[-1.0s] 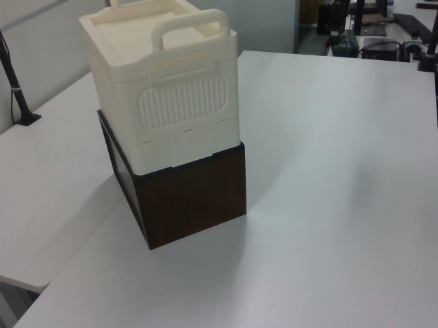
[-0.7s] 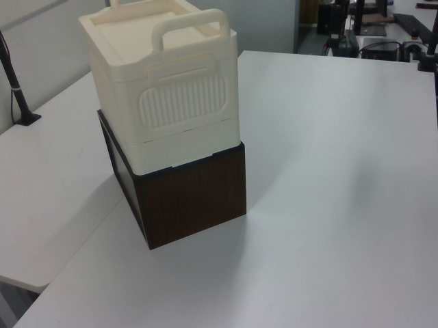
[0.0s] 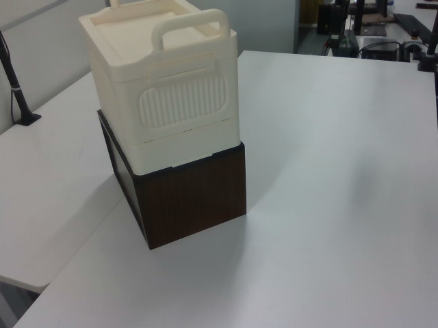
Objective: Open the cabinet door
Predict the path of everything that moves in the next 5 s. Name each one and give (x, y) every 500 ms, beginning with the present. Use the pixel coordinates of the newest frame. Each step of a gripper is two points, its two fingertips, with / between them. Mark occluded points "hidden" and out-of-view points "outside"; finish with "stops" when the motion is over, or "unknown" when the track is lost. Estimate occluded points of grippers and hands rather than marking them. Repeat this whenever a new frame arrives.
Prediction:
gripper: (339, 35)/(334, 48) (339, 35)/(334, 48) (336, 34)/(340, 47) (327, 32)/(340, 45) (289, 53)/(295, 56) (253, 58)/(258, 61) (242, 57)/(246, 61) (236, 61)/(241, 65) (229, 68)/(233, 72) (231, 69)/(232, 71) (260, 59)/(261, 60)

